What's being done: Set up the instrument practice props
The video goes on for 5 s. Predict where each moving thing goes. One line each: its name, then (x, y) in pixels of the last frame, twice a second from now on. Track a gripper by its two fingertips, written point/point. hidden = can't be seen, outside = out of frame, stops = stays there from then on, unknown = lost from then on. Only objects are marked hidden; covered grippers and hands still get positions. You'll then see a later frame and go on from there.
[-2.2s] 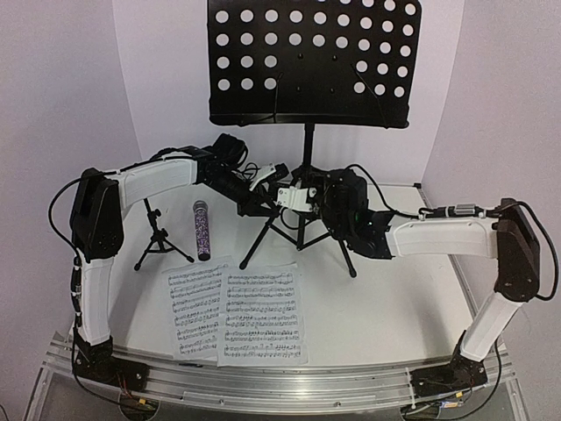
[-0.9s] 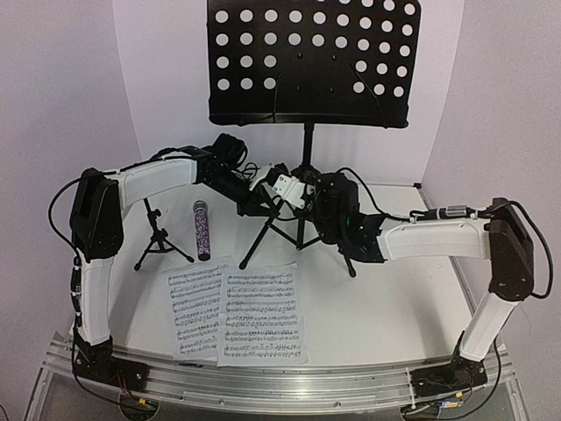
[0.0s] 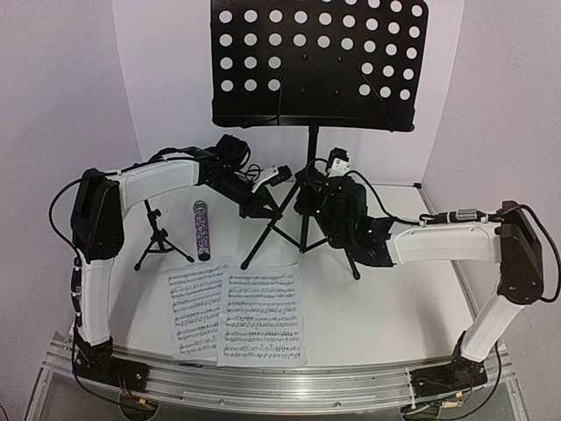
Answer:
robot's right gripper: (306, 181)/(313, 183) (310, 179)/(313, 186) (314, 178)/(312, 186) (311, 175)/(307, 182) (333, 190)/(325, 219) (299, 182)/(328, 162) (310, 194)/(313, 169) (304, 198)/(303, 181) (308, 190)/(308, 175) (309, 184)/(309, 174) (305, 183)/(308, 174)

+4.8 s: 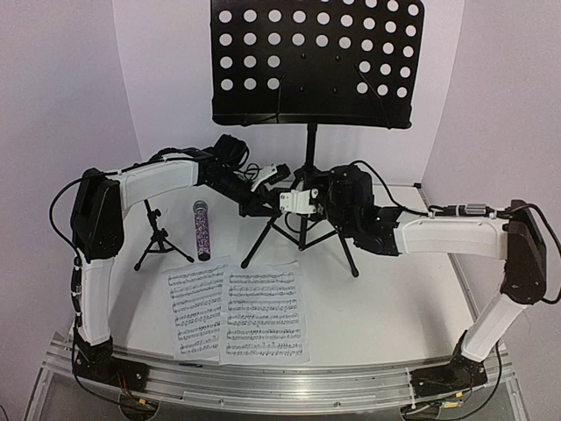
robot's right gripper: (309, 183)/(309, 174) (304, 182)/(311, 176) (305, 179)/(313, 181) (311, 179)/(314, 185) (316, 176)/(318, 187) (340, 170)/(358, 195) (336, 199)/(367, 203) (327, 215)/(354, 213) (305, 254)/(331, 249) (293, 278)/(317, 275) (284, 282)/(302, 285)

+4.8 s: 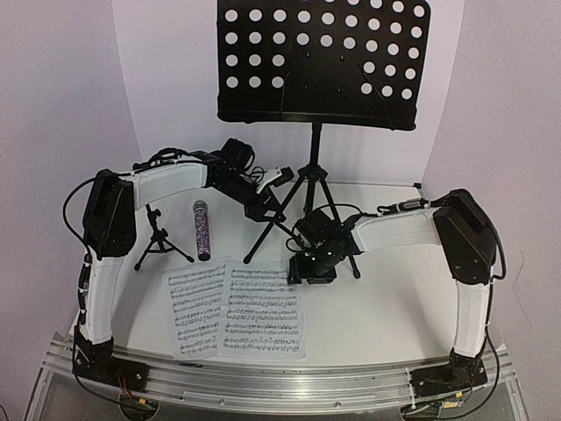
sheet music page: (262, 310) (261, 310) (264, 313) (267, 323) (278, 329) (301, 329) (306, 310) (286, 234) (259, 138) (236, 106) (227, 83)
robot's left gripper: (281, 210)/(284, 220) (285, 213)/(288, 223) (287, 213)/(290, 223) (289, 216)/(292, 224) (289, 217)/(291, 226) (279, 220)/(283, 238) (265, 222)/(266, 243) (225, 198)/(226, 227) (189, 153)/(196, 184) (206, 126)/(201, 142) (206, 88)/(206, 88)
robot's right gripper: (290, 282)/(309, 282) (283, 279)/(297, 285) (295, 287)/(296, 287) (302, 290)/(302, 290) (309, 296)/(310, 296) (311, 283)/(312, 283) (314, 276)/(314, 276) (303, 207)/(303, 207) (311, 103)/(311, 103) (293, 63)/(293, 63) (279, 43)/(283, 42)

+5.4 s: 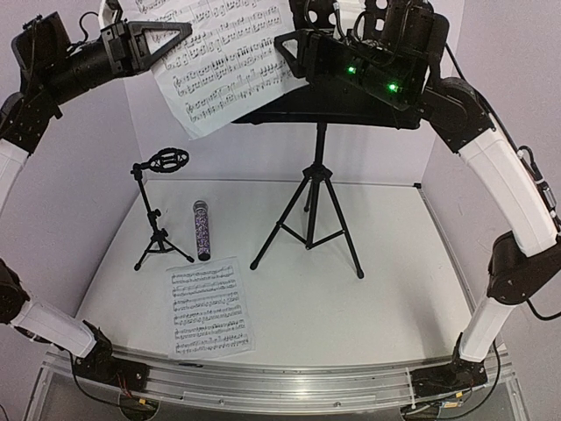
sheet music page: (217, 42) (212, 25) (213, 21) (220, 21) (227, 20) (237, 20) (263, 36) (278, 44) (284, 55) (284, 60) (286, 60)
robot's left gripper: (190, 28)/(190, 28) (186, 18)/(187, 17) (191, 18)/(191, 17) (201, 23)/(201, 23) (202, 23)/(203, 23) (216, 22)/(216, 23) (248, 43)/(248, 44) (255, 45)/(256, 46) (254, 39)/(262, 51) (237, 24)/(249, 41) (233, 21)/(246, 38)
robot's right gripper: (277, 40)/(306, 38) (288, 71)/(317, 70) (299, 82)/(316, 83) (292, 95)/(305, 95) (284, 102)/(286, 102) (281, 103)/(282, 103) (280, 101)/(281, 101) (280, 101)/(281, 101) (282, 101)/(282, 101) (283, 101)/(284, 101) (278, 100)/(288, 101)

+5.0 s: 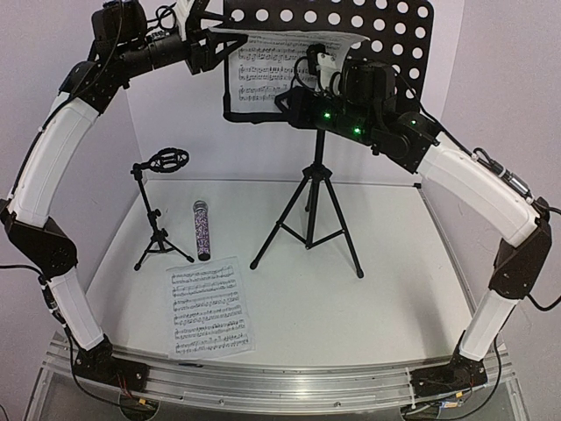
sheet music page: (286, 60) (285, 64) (284, 51) (286, 46) stops
robot's left gripper: (232, 21)/(245, 38) (228, 19)/(244, 38) (219, 10)/(239, 31) (213, 9)/(235, 30) (214, 8)/(235, 29) (210, 15)/(231, 37) (186, 53)/(201, 78) (180, 225)/(177, 260) (171, 304)/(166, 333) (179, 310)/(171, 337) (185, 309)/(176, 335)
robot's right gripper: (277, 100)/(288, 101) (277, 104)/(300, 106) (288, 55)/(303, 58) (279, 25)/(290, 28) outside (280, 25)/(294, 29) (274, 88)/(296, 86) (279, 263)/(301, 245) (258, 312)/(288, 303) (233, 300)/(259, 301) (221, 284)/(241, 291)

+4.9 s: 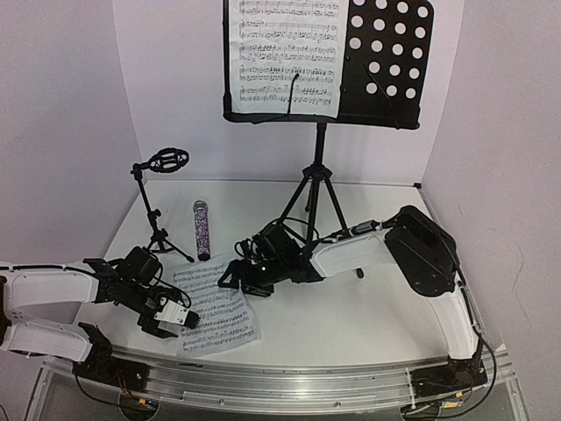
sheet music page: (212, 306) (215, 306) (226, 299) (259, 218) (273, 128) (255, 93) (256, 72) (282, 21) (285, 21) (281, 21) (289, 22)
robot's left gripper: (185, 309)/(175, 336) (188, 308)/(179, 335) (190, 281)/(184, 315) (179, 192)/(185, 224) (198, 154)/(199, 177) (232, 122)/(215, 144) (237, 73)/(237, 73) (260, 16)/(261, 16) (264, 17)/(264, 17) (264, 18)/(264, 18) (275, 23)/(275, 24)
robot's right gripper: (221, 285)/(243, 291) (234, 296)/(237, 297) (246, 309)/(246, 309) (281, 223)/(281, 222) (312, 124)/(312, 123) (304, 86)/(304, 86) (301, 60)/(306, 59) (333, 65)/(376, 60) (390, 77)/(427, 60) (380, 97)/(404, 80) (374, 112)/(396, 94)

